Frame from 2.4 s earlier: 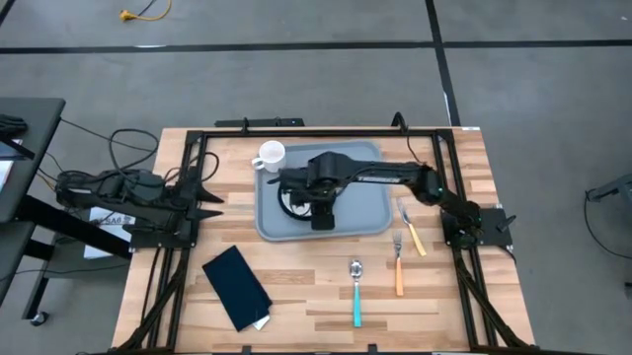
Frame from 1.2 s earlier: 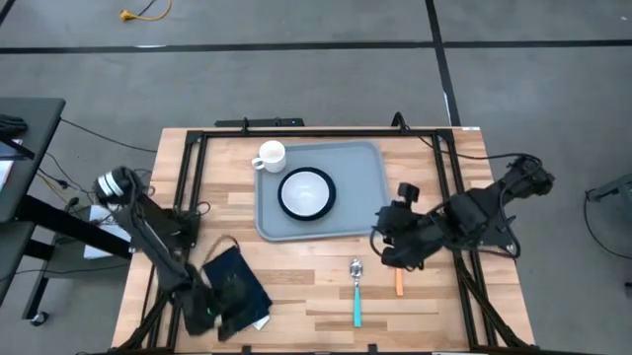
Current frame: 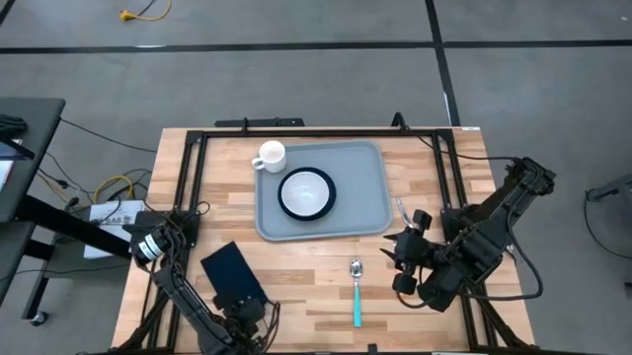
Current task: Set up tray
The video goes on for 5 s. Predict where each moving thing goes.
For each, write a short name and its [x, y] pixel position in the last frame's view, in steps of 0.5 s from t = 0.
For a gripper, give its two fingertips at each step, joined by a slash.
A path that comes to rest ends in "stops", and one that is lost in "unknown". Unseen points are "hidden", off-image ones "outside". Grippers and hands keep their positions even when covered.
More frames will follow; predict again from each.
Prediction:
dark navy folded napkin: [235, 284] [235, 283] [235, 283] [245, 284] [268, 288] [292, 292] [350, 219] [374, 164] [371, 146] [366, 142] [362, 128]
robot's left gripper: [245, 307]/[250, 316] [238, 305]/[243, 314] [238, 311]/[242, 320] [236, 311]/[240, 320] [238, 317]/[238, 317] [292, 285]/[292, 285] [343, 203]/[343, 203] [358, 132]/[358, 132] [355, 142]/[355, 142] [360, 157]/[360, 157] [351, 118]/[352, 118]
robot's right gripper: [381, 248]/[384, 238] [381, 249]/[384, 238] [381, 250]/[384, 239] [382, 250]/[384, 240] [381, 250]/[384, 240] [390, 233]/[393, 224] [413, 206]/[415, 197] [420, 194]/[423, 186] [421, 187]/[425, 179] [422, 192]/[425, 184] [422, 194]/[425, 185]

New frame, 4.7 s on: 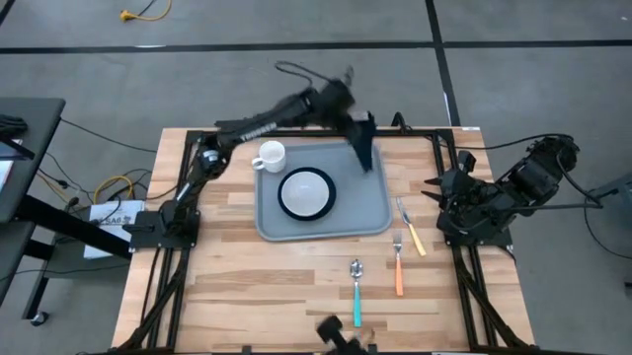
dark navy folded napkin: [363, 141] [362, 133] [363, 170] [359, 179] stops
robot's left gripper: [352, 121]/[352, 121] [356, 145]/[356, 145] [358, 190]/[358, 190] [352, 206]/[353, 208] [351, 209]/[352, 211] [350, 211]/[351, 213] [348, 201]/[349, 203] [349, 199]/[351, 205] [346, 213]/[350, 224] [350, 220]/[350, 238] [326, 213]/[324, 233]
robot's right gripper: [422, 192]/[425, 184] [422, 195]/[425, 186] [422, 197]/[425, 188] [423, 199]/[425, 190] [423, 200]/[425, 191] [423, 200]/[426, 192] [423, 201]/[426, 192] [423, 202]/[426, 193] [423, 202]/[426, 194] [400, 206]/[405, 199] [384, 238]/[390, 232]

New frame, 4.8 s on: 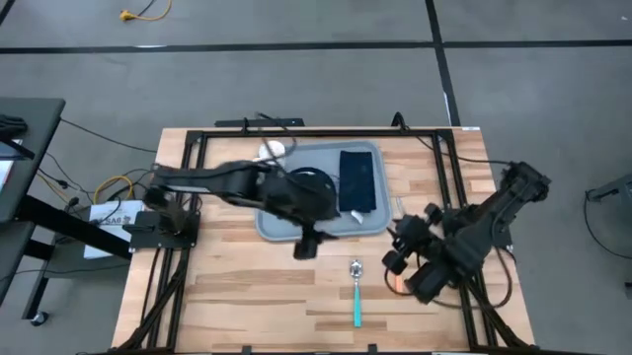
robot's left gripper: [341, 216]/[338, 236] [294, 223]/[289, 241] [255, 245]/[244, 263] [245, 247]/[234, 265] [237, 242]/[225, 259] [231, 224]/[223, 241] stops
robot's right gripper: [388, 228]/[393, 221] [374, 255]/[379, 249] [352, 258]/[358, 253] [332, 264]/[338, 260] [361, 270]/[368, 267] [388, 284]/[396, 281] [404, 268]/[411, 265] [394, 261]/[404, 257] [391, 258]/[403, 253] [392, 258]/[402, 255] [396, 255]/[399, 255]

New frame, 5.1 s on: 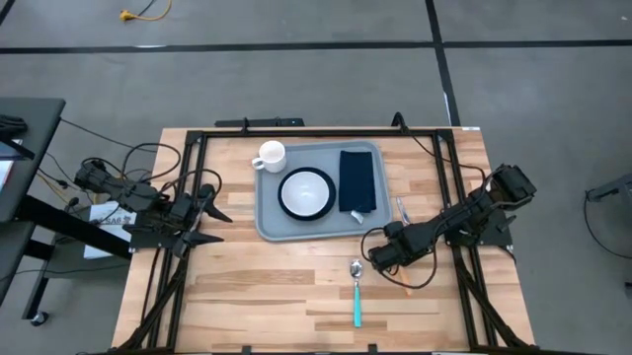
orange-handled fork: [401, 264] [398, 264] [365, 219] [355, 183] stops
robot's left gripper: [233, 223]/[225, 240] [233, 223]/[225, 241] [233, 223]/[226, 241] [233, 224]/[226, 241] [234, 224]/[226, 241] [234, 224]/[226, 241] [234, 224]/[226, 241] [234, 225]/[226, 241] [234, 226]/[227, 243] [241, 230]/[234, 247] [249, 234]/[242, 251]
robot's right gripper: [397, 255]/[398, 255] [393, 255]/[393, 255] [363, 209]/[363, 209] [354, 176]/[354, 176] [356, 174]/[356, 174] [359, 175]/[359, 175] [359, 174]/[359, 174] [356, 175]/[361, 174] [364, 184]/[370, 182] [367, 241]/[372, 236] [359, 278]/[365, 275]

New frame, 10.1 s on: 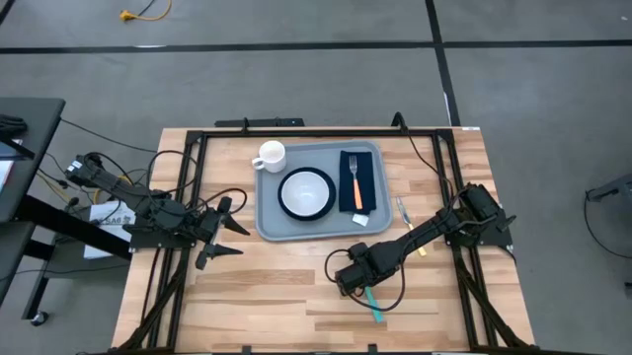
teal-handled spoon: [367, 291] [364, 285] [361, 275] [355, 255] [346, 226] [343, 201] [346, 190] [350, 185] stops
robot's right gripper: [363, 280]/[363, 280] [363, 275]/[363, 275] [362, 266]/[362, 266] [351, 243]/[351, 243] [341, 215]/[341, 215] [338, 182]/[338, 182] [345, 177]/[345, 177] stops

